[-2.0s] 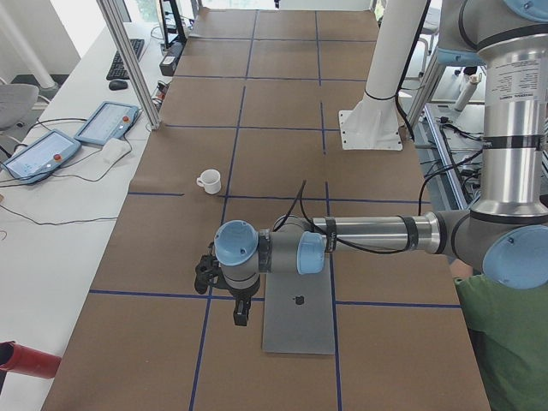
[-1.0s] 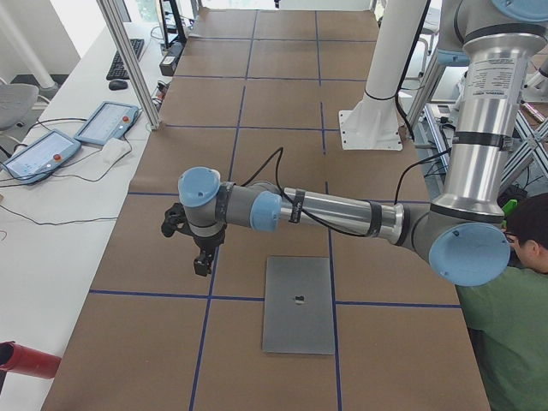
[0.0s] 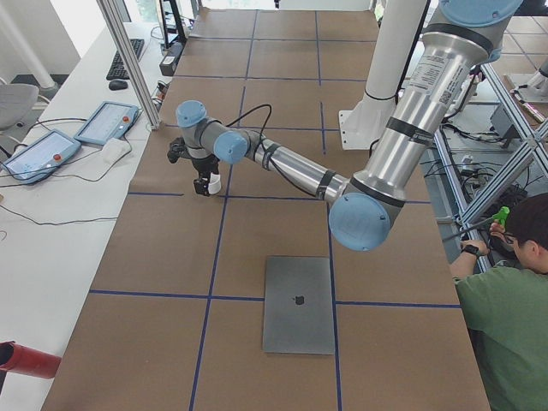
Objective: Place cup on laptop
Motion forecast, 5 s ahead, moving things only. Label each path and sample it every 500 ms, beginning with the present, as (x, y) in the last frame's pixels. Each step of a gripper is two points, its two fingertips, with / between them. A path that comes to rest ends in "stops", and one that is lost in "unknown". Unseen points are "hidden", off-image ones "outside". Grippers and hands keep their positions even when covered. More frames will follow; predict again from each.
white cup: (210, 181) (210, 181) (210, 181) (210, 181) (211, 180) (213, 178) (218, 181) (253, 214) (283, 247) (292, 275) (297, 292)
black robot gripper: (200, 194)/(206, 195) (190, 187)/(196, 188) (185, 183)/(191, 185) (192, 187)/(197, 189) (195, 187)/(200, 188) (196, 184)/(201, 186) (201, 186)/(206, 187) (234, 220)/(238, 220) (263, 254)/(267, 253) (274, 287)/(276, 284) (281, 305)/(281, 301)

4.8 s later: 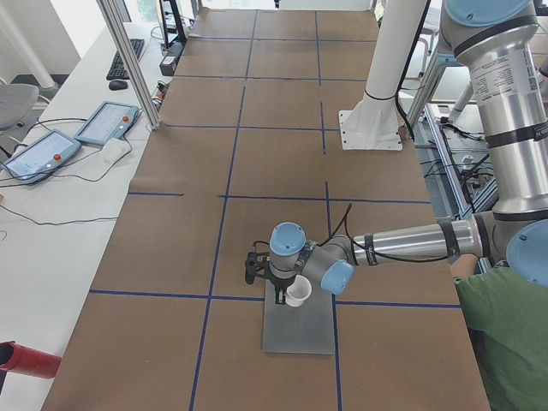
black robot gripper: (280, 304)/(281, 300) (281, 307)/(282, 302) (283, 309)/(283, 305) (283, 312)/(283, 307) (283, 313)/(283, 307) (272, 310)/(273, 305) (253, 312)/(256, 307) (232, 319)/(238, 315) (229, 322)/(234, 318) (228, 321)/(232, 316) (227, 317)/(230, 311)

